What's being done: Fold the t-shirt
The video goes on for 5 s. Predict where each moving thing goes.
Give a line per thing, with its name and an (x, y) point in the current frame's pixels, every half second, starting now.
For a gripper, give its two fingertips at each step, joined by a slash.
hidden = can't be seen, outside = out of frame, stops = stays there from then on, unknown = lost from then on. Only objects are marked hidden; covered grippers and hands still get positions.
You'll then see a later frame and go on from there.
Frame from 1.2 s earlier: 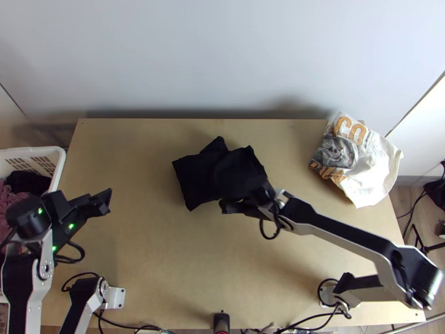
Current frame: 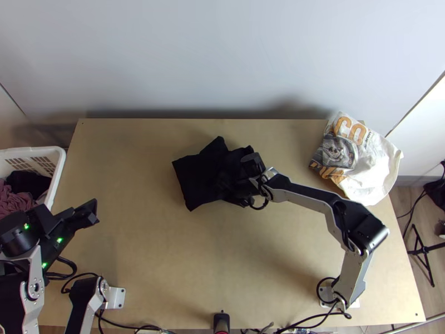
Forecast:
black t-shirt: (218, 174) (217, 172) (212, 163) (229, 150) (272, 120) (329, 95) (376, 94) (385, 118) (372, 150) (366, 157) (367, 158)
robot's left gripper: (74, 209)/(98, 200) (69, 209)/(94, 200) (73, 212)/(98, 202) (78, 216)/(101, 207) (81, 210)/(105, 201) (86, 207)/(109, 200) (91, 208)/(114, 201) (91, 210)/(114, 204) (90, 213)/(114, 208) (86, 214)/(110, 209) (84, 219)/(109, 215)
robot's right gripper: (208, 186)/(224, 199) (203, 175)/(216, 189) (207, 169)/(208, 170) (219, 152)/(220, 152) (261, 117)/(262, 117) (320, 88)/(322, 89) (381, 76)/(382, 77) (388, 116)/(390, 116) (357, 152)/(358, 153) (341, 160)/(357, 169) (346, 167)/(367, 176)

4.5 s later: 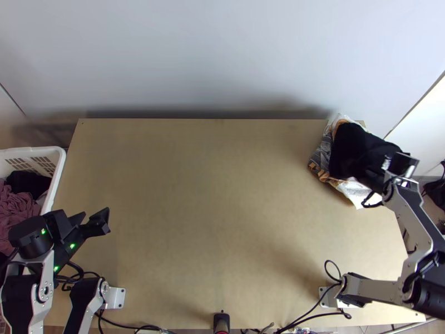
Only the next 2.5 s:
robot's left gripper: (86, 214)/(110, 209) (84, 219)/(109, 215) (83, 215)/(108, 211) (85, 197)/(109, 195) (93, 192)/(115, 195) (112, 203)/(133, 206)
robot's right gripper: (341, 160)/(357, 169) (346, 167)/(367, 176) (343, 183)/(367, 189) (363, 186)/(389, 193) (333, 193)/(361, 191) (313, 206)/(338, 202)

